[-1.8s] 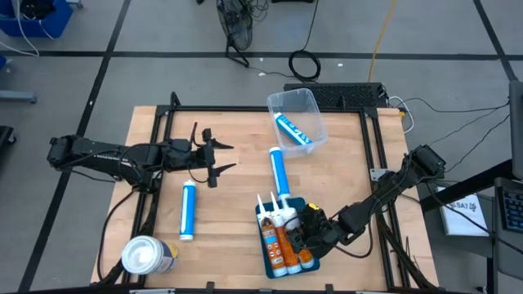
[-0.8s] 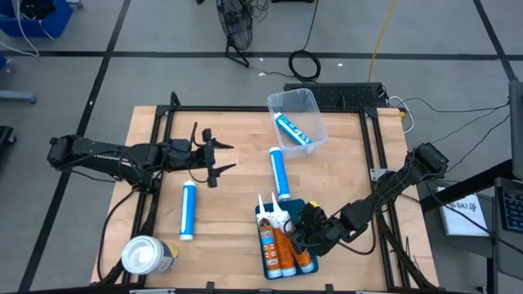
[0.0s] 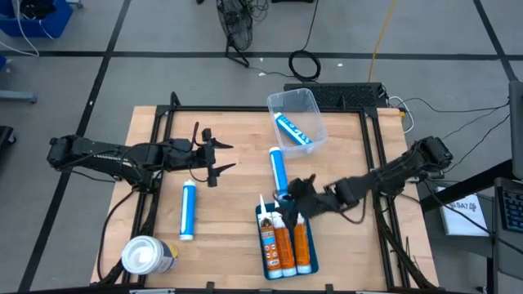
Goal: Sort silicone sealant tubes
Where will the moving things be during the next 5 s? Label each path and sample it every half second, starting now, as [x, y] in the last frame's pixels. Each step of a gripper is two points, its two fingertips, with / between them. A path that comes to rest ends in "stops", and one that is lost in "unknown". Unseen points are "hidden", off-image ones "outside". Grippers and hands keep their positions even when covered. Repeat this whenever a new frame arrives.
blue sealant tube: [188, 211] [188, 211] [188, 211] [188, 211] [188, 211] [188, 211] [188, 211] [188, 211] [189, 211] [190, 211] [205, 200]
blue sealant tube: [279, 174] [279, 174] [279, 175] [269, 177] [258, 180] stops
blue sealant tube: [294, 131] [294, 131] [293, 131] [286, 131] [279, 131] stops
clear plastic container: [297, 123] [297, 123] [294, 122] [286, 121] [278, 121] stops
robot's left gripper: [235, 147]/[237, 163] [235, 148]/[237, 163] [235, 147]/[237, 162] [234, 148]/[236, 163] [234, 148]/[236, 163] [233, 149]/[235, 164] [200, 174]/[207, 183] [185, 195]/[195, 198] [180, 205]/[191, 207] [184, 205]/[198, 209] [196, 193]/[205, 198]
robot's right gripper: [275, 208]/[282, 198] [282, 174]/[291, 167] [277, 176]/[286, 169] [273, 178]/[281, 171] [270, 177]/[278, 169] [261, 187]/[262, 174] [280, 206]/[276, 190] [296, 197]/[293, 181] [300, 198]/[297, 182] [302, 202]/[298, 186] [302, 202]/[298, 186]

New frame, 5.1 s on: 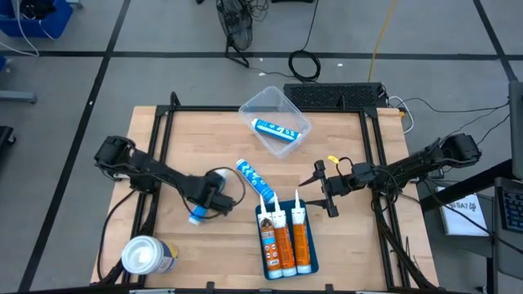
blue sealant tube: [208, 197] [239, 157] [257, 123] [269, 109] [274, 102] [281, 117] [280, 132] [278, 138] [276, 141] stops
blue sealant tube: [276, 131] [276, 131] [276, 131] [276, 131] [276, 131] [276, 131] [274, 136] [272, 142] [270, 147] stops
clear plastic container: [275, 122] [275, 122] [275, 122] [275, 122] [275, 122] [275, 122] [275, 126] [274, 131] [272, 137] stops
robot's left gripper: [202, 189]/[212, 195] [241, 145]/[247, 157] [255, 116]/[260, 128] [275, 100]/[277, 112] [281, 95]/[281, 104] [289, 115]/[287, 124] [287, 131]/[283, 139] [281, 149]/[273, 155] [283, 142]/[278, 149] [281, 141]/[278, 149] [280, 135]/[279, 146]
robot's right gripper: [302, 202]/[298, 186] [299, 194]/[297, 178] [299, 194]/[297, 179] [296, 186]/[296, 172] [296, 185]/[296, 171] [295, 179]/[296, 165] [295, 174]/[297, 160] [295, 169]/[298, 155] stops

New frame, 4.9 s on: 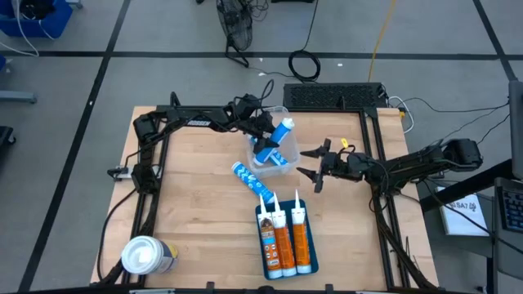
robot's left gripper: [280, 135]/[279, 146] [281, 130]/[281, 142] [281, 121]/[282, 133] [260, 117]/[262, 129] [240, 158]/[238, 168] [250, 163]/[247, 172] [248, 158]/[247, 168] [246, 169]/[243, 176] [255, 160]/[253, 167] [248, 147]/[248, 153] [250, 147]/[251, 153]

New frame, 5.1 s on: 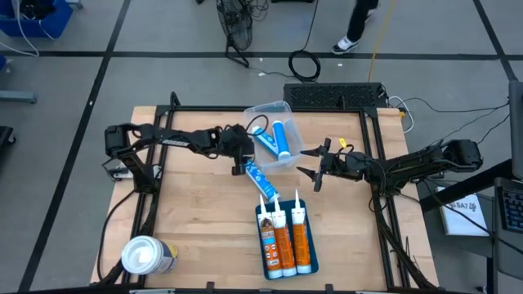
blue sealant tube: [261, 180] [259, 180] [263, 192] [267, 198] [268, 198] [268, 197] [271, 198] [268, 200] [245, 209] stops
robot's left gripper: [252, 150]/[252, 157] [251, 157]/[250, 163] [233, 169]/[234, 175] [260, 202]/[257, 208] [260, 198]/[259, 217] [245, 195]/[248, 211] [251, 203]/[254, 217] [244, 206]/[246, 219] [215, 214]/[218, 226] [219, 208]/[224, 220] [219, 208]/[224, 220]

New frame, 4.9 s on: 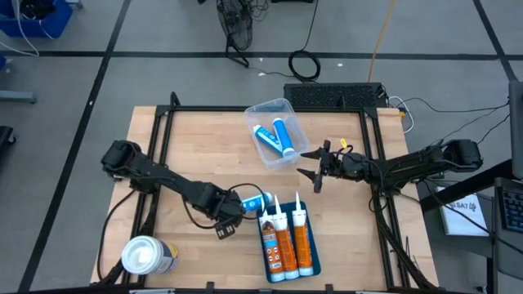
blue sealant tube: [246, 206] [246, 205] [243, 203] [241, 204] [240, 197] [238, 181] [248, 163] [268, 167] [268, 167] [266, 167] [269, 163]
robot's left gripper: [219, 208]/[224, 220] [219, 209]/[224, 220] [219, 208]/[227, 222] [235, 190]/[241, 205] [237, 198]/[241, 212] [226, 189]/[229, 199] [244, 158]/[248, 170] [271, 161]/[271, 174] [270, 162]/[270, 174] [269, 163]/[269, 175] [256, 164]/[255, 186]
robot's right gripper: [295, 167]/[299, 154] [295, 167]/[299, 154] [295, 167]/[299, 154] [295, 167]/[299, 154] [295, 167]/[299, 154] [295, 167]/[299, 154] [295, 167]/[299, 154] [292, 171]/[293, 156] [267, 174]/[266, 159] [258, 175]/[258, 162] [259, 168]/[260, 157]

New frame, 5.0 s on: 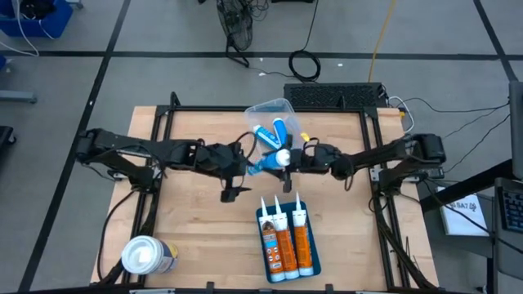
blue sealant tube: [269, 163] [275, 128] [266, 119] [266, 132] [270, 141] [266, 144] stops
robot's left gripper: [256, 164]/[255, 186] [246, 172]/[244, 194] [244, 174]/[243, 196] [241, 179]/[239, 200] [241, 179]/[239, 200] [241, 179]/[239, 200] [240, 180]/[238, 201] [240, 181]/[238, 202] [224, 182]/[220, 204] [210, 174]/[206, 196] [207, 169]/[207, 190]
robot's right gripper: [259, 168]/[260, 157] [262, 123]/[266, 111] [255, 121]/[259, 113] [256, 133]/[259, 126] [260, 143]/[263, 137] [257, 146]/[262, 138] [253, 139]/[259, 130] [260, 119]/[267, 108] [296, 126]/[301, 113] [340, 140]/[345, 128] [341, 146]/[345, 135]

